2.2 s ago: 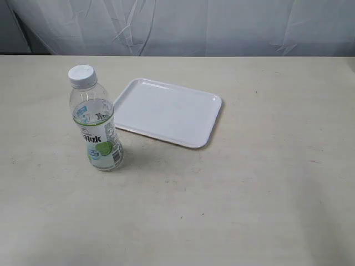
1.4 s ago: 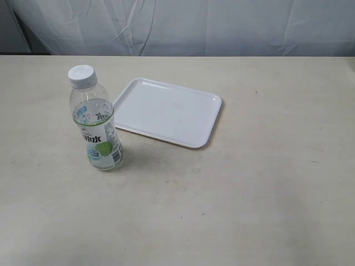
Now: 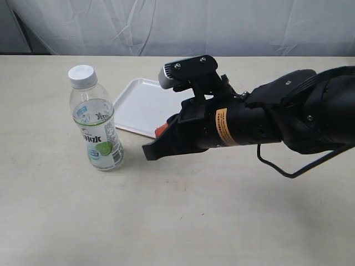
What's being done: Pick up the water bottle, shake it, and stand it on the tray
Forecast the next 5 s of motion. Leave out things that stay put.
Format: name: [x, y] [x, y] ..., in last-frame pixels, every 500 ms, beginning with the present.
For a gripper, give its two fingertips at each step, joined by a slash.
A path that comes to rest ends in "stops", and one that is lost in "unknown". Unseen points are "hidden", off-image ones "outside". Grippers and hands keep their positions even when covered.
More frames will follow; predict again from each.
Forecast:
clear water bottle with white cap: [96, 121] [96, 121] [96, 121] [96, 121] [105, 116] [117, 111] [129, 105] [178, 100] [237, 94] [234, 90] [223, 101]
robot's right gripper: [158, 136]/[158, 136] [115, 143]/[152, 113] [75, 144]/[118, 109] [65, 140]/[109, 108] [73, 134]/[104, 112] [66, 132]/[98, 110] [98, 114]/[133, 92] [194, 87]/[237, 73] [210, 101]/[253, 89] [206, 96]/[250, 89] [199, 79]/[245, 69]

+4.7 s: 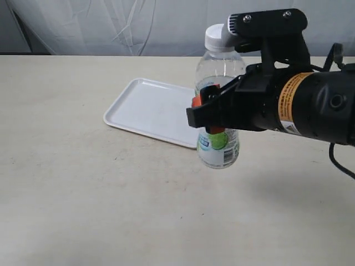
clear water bottle with white cap: [219, 99] [226, 101] [222, 105] [217, 98] [215, 88] [213, 78] [204, 69] [180, 64] [175, 73] [175, 76] [175, 76]
robot's right gripper: [199, 104]/[242, 92] [200, 106]/[242, 95] [197, 106]/[240, 97] [192, 98]/[235, 90] [195, 64]/[240, 57] [194, 88]/[236, 76] [191, 62]/[224, 58] [162, 61]/[189, 52] [163, 78]/[188, 69] [162, 83]/[191, 75] [168, 92]/[199, 79]

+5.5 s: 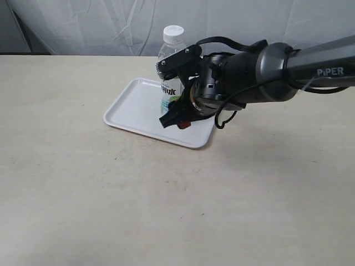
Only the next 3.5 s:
robot's right gripper: [182, 117]/[208, 101] [233, 133]/[233, 133] [310, 141]/[310, 141] [297, 106]/[297, 106] outside outside outside outside

